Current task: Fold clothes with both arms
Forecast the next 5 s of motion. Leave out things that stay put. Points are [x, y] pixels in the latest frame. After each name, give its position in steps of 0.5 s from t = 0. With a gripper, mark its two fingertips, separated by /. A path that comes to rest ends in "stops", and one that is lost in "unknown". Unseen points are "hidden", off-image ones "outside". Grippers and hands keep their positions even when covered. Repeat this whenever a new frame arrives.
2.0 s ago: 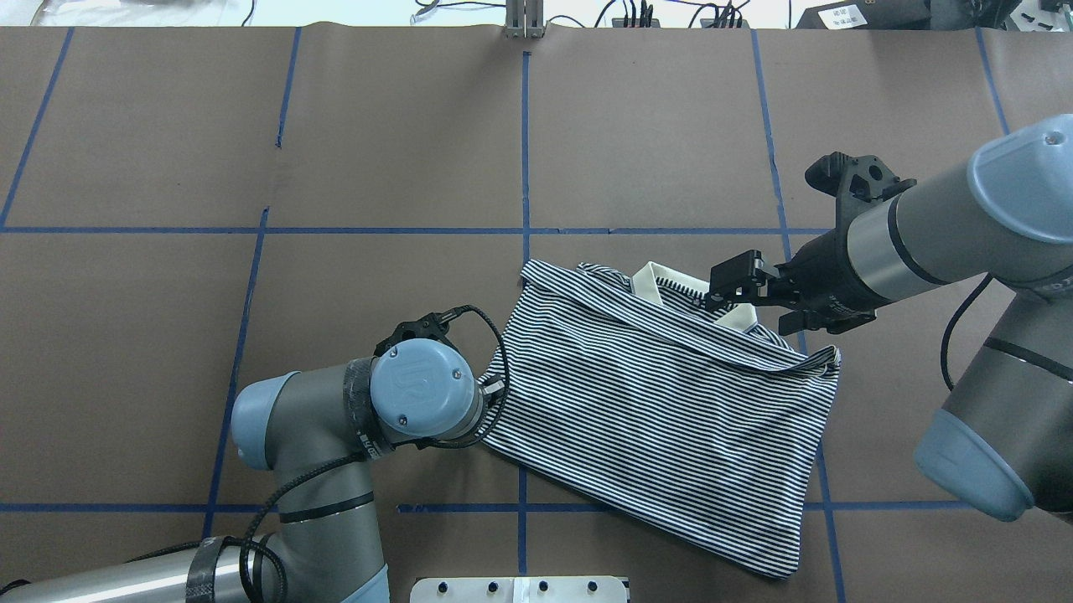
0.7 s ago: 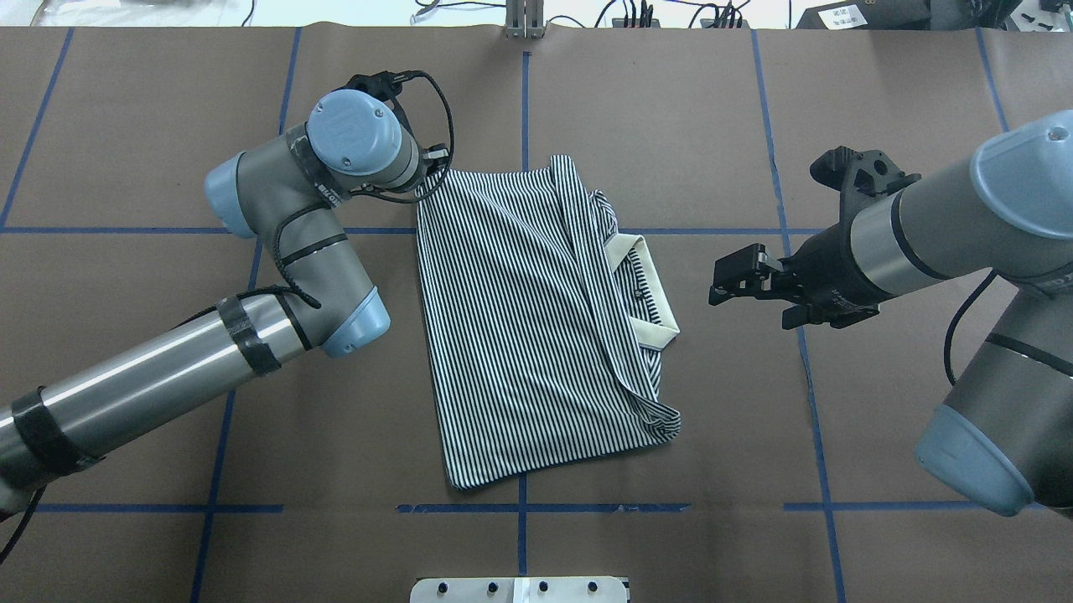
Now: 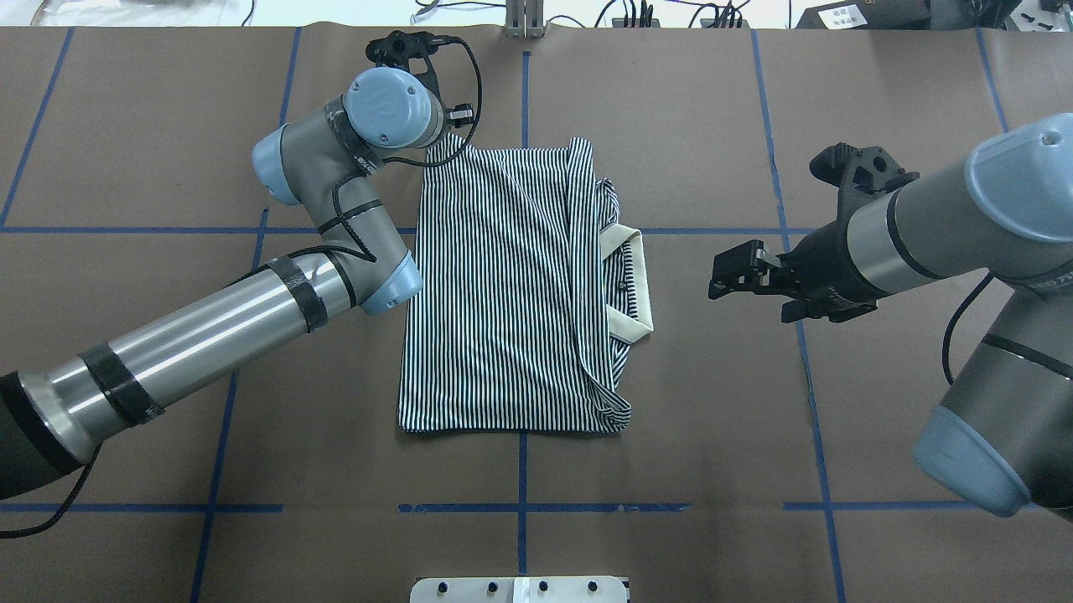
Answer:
robot's left gripper: [427, 126]/[446, 123] [405, 110]/[461, 108] [357, 143]/[417, 143] [326, 167]/[393, 168] [322, 174]/[390, 174] [323, 175]/[391, 175] [326, 176]/[394, 176] [334, 182]/[402, 181] stops
robot's right gripper: [712, 291]/[778, 313] [672, 278]/[738, 296] [621, 305]/[687, 308] [566, 360]/[630, 352] [568, 386]/[628, 370] [584, 392]/[643, 373] [595, 388]/[654, 369] [638, 372]/[697, 351] [676, 347]/[736, 323] [581, 289]/[638, 267] [576, 287]/[632, 266]

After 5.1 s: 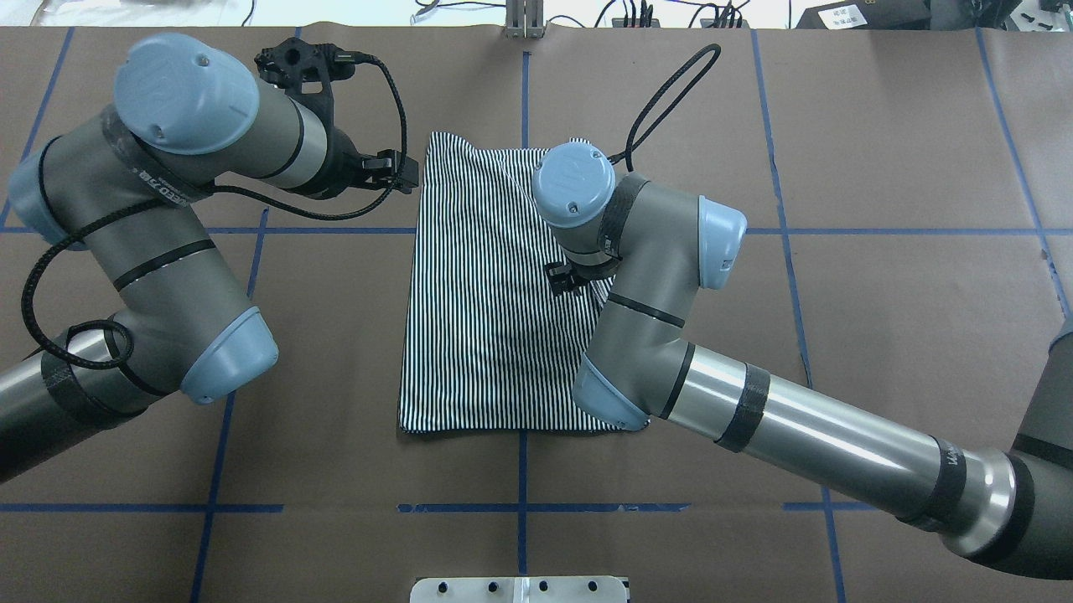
robot's left gripper: [339, 188]/[407, 186] [338, 188]/[406, 186] [341, 187]/[409, 184] [340, 184]/[409, 182] [301, 180]/[371, 182] [263, 173]/[336, 177] [261, 174]/[333, 178] [264, 175]/[337, 179] [267, 172]/[339, 175] [281, 204]/[353, 196] [349, 346]/[414, 315]
robot's right gripper: [579, 289]/[635, 268] [599, 300]/[656, 279] [652, 296]/[709, 274] [666, 256]/[725, 234] [586, 210]/[643, 188] [574, 234]/[626, 209] [589, 248]/[639, 220] [633, 224]/[683, 193] [695, 169]/[748, 137] [650, 164]/[709, 140] [644, 227]/[709, 217]

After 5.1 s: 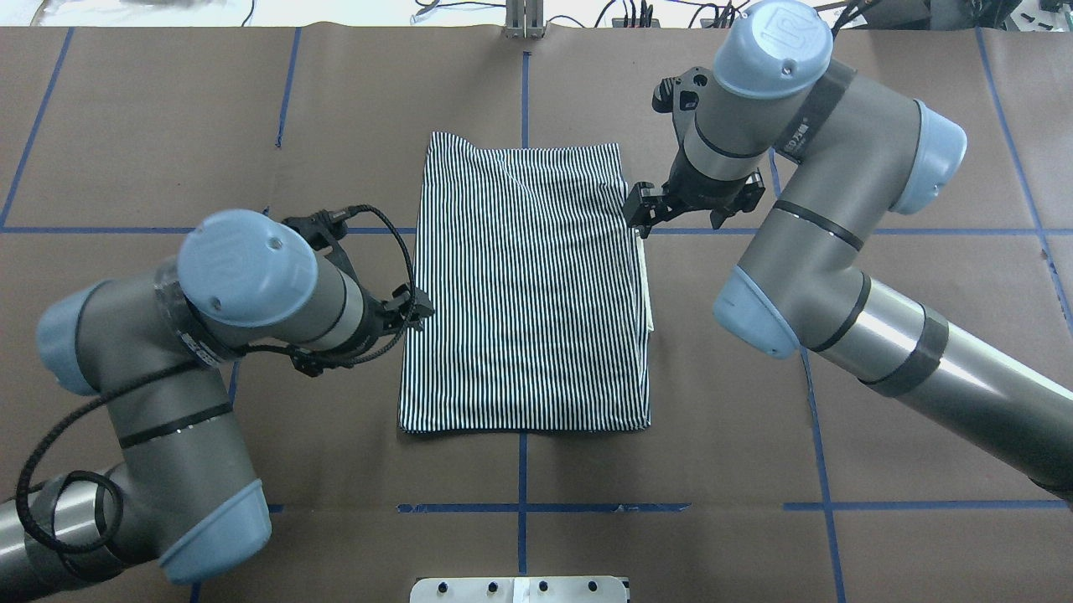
robot's left gripper: [353, 359]/[417, 327] [378, 409]/[434, 372] [382, 432]/[437, 396] [388, 440]/[438, 407] [404, 427]/[424, 414] [416, 421]/[418, 420] [419, 419]/[422, 418] [413, 416]/[416, 415] stops
robot's right gripper: [644, 233]/[709, 225] [635, 261]/[703, 259] [632, 265]/[700, 264] [633, 265]/[700, 264] [633, 265]/[701, 264] [636, 266]/[704, 265] [621, 282]/[689, 290] [574, 348]/[636, 380] [566, 378]/[614, 426] [551, 378]/[592, 428] [556, 389]/[597, 439]

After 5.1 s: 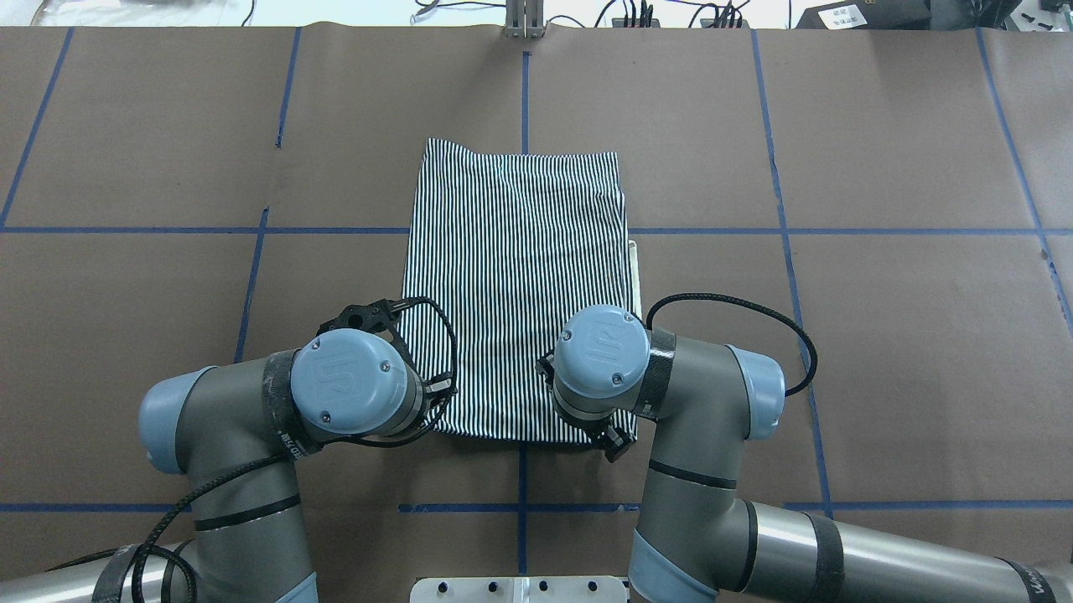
striped shirt with white collar: [520, 300] [520, 300] [520, 300] [523, 302] [525, 305] [523, 315] [515, 338] [507, 342] [506, 320] [505, 302] [505, 286]
robot's left gripper: [414, 410]/[416, 409] [414, 409]/[417, 408] [415, 409]/[417, 408] [415, 409]/[417, 408] [415, 409]/[418, 408] [418, 443]/[420, 442] [420, 502]/[423, 501] [409, 429]/[411, 428] [422, 391]/[424, 389] [410, 302]/[412, 300] [375, 215]/[401, 197]
robot's right gripper: [557, 391]/[598, 440] [564, 398]/[605, 447] [568, 399]/[606, 446] [580, 414]/[593, 429] [585, 416]/[586, 419] [585, 426]/[587, 429] [579, 469]/[582, 471] [576, 419]/[578, 421] [566, 369]/[569, 371] [555, 291]/[557, 293] [554, 177]/[576, 197]

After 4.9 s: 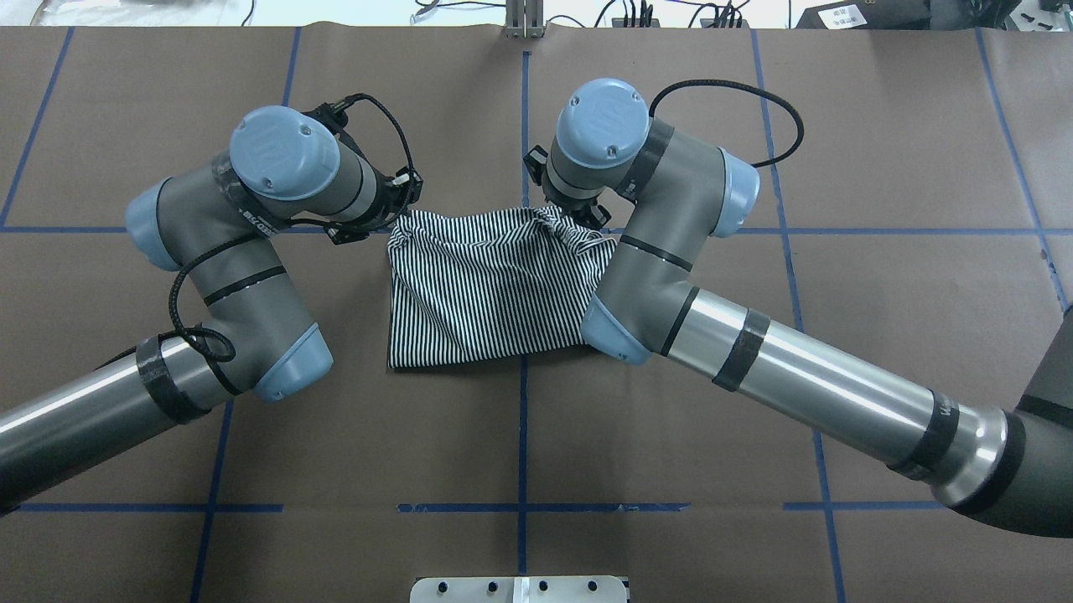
robot's left gripper: [385, 220]/[403, 208] [351, 210]/[402, 178] [308, 187]/[366, 162] [121, 99]/[192, 94] outside outside outside outside outside stops
robot's right gripper: [553, 192]/[569, 207] [565, 134]/[610, 171] [607, 111]/[664, 134] [833, 83]/[904, 82] outside outside outside outside outside outside outside

